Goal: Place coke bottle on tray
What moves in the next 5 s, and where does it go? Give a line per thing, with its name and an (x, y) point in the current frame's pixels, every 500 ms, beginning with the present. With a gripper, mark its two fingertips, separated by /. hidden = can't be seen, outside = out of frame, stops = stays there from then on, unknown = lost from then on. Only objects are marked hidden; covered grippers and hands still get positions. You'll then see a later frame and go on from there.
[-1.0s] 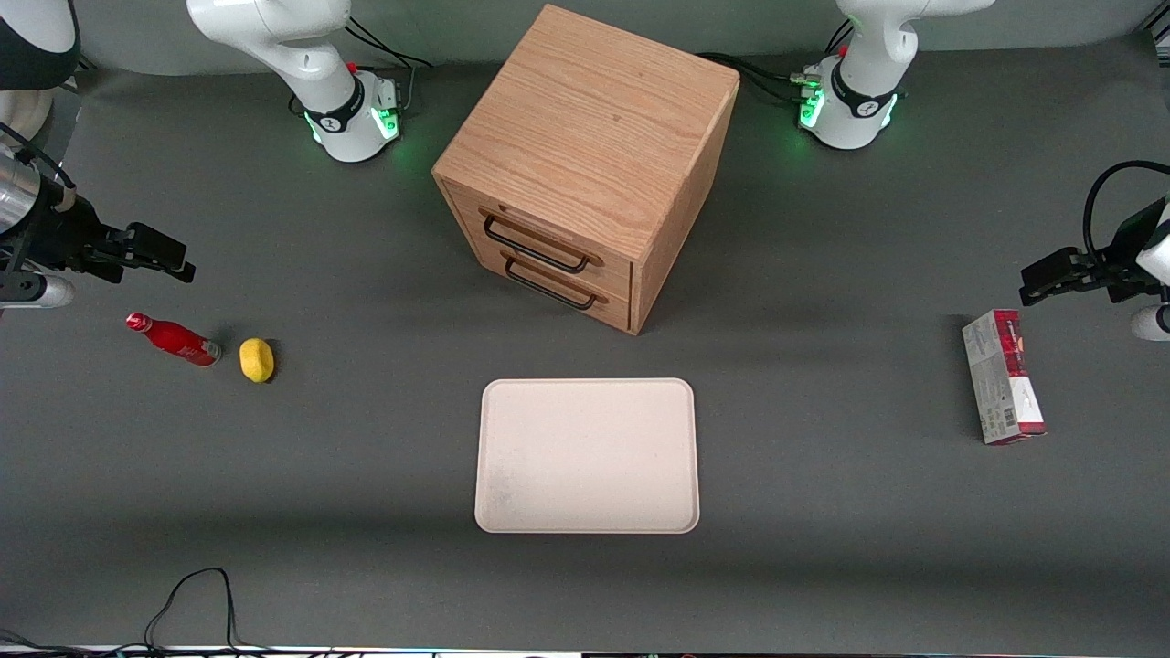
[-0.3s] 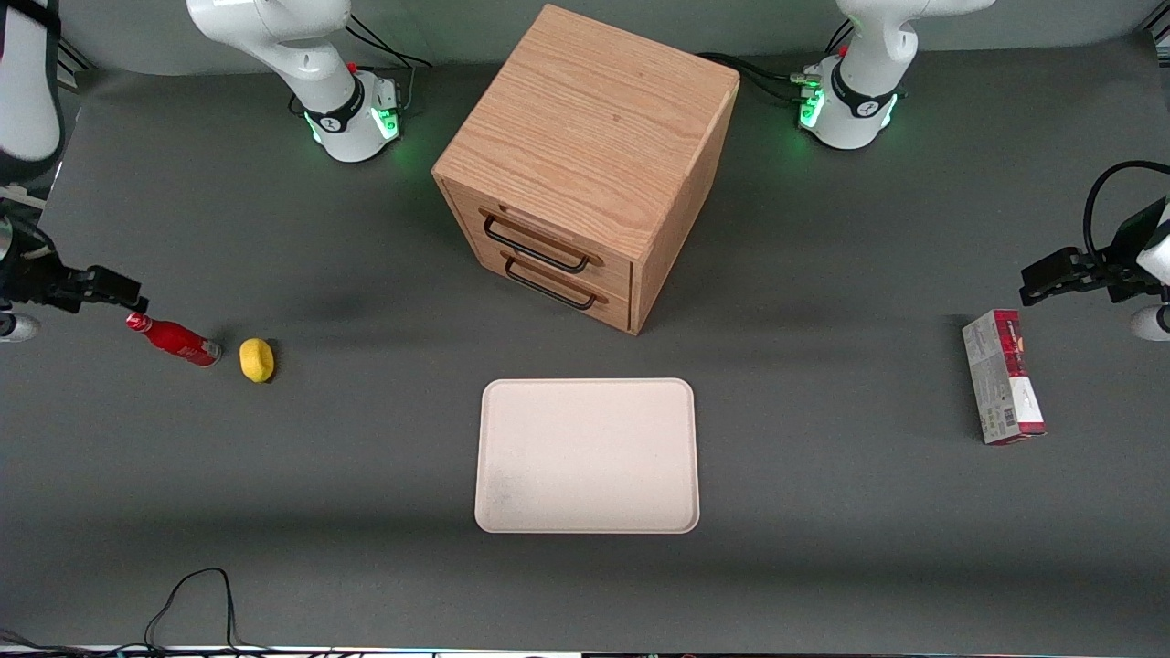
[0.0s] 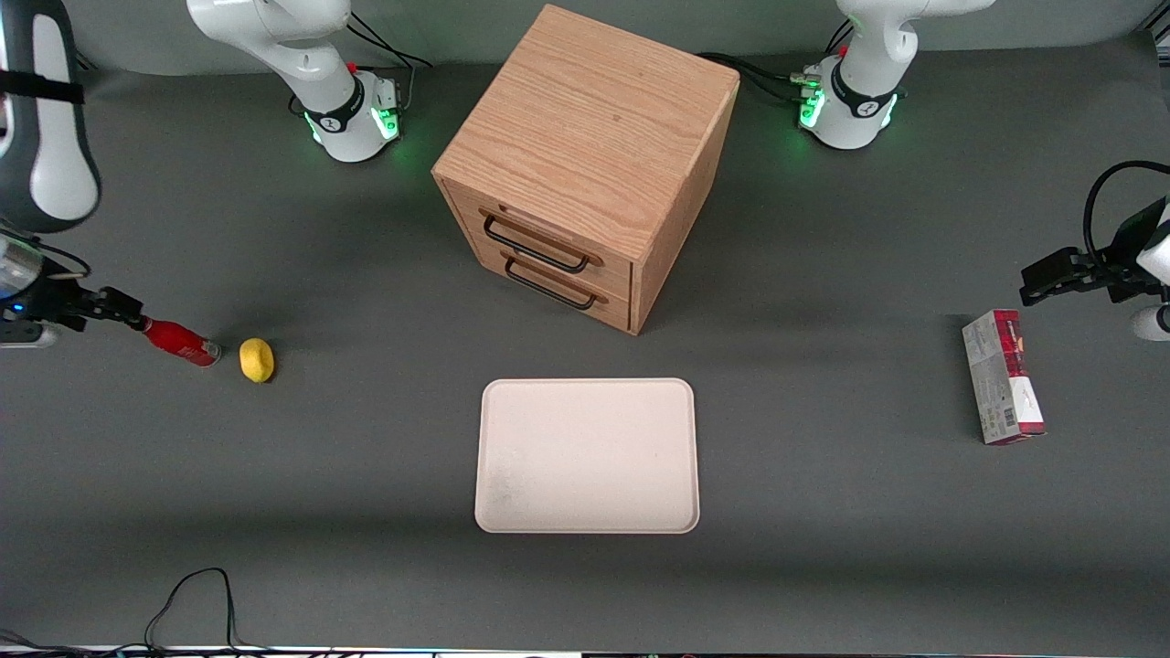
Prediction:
red coke bottle: (177, 340) (177, 340) (177, 340) (175, 343) (161, 357) (214, 389) (346, 430) (471, 469) (501, 482) stops
gripper: (86, 327)/(142, 326) (129, 336)/(179, 333) (122, 327)/(170, 324) (143, 327)/(161, 326) (121, 347)/(140, 347) (127, 348)/(149, 349) (290, 377)/(313, 381) (451, 447)/(473, 449) (477, 465)/(498, 465) (477, 465)/(503, 465) (438, 471)/(497, 473)

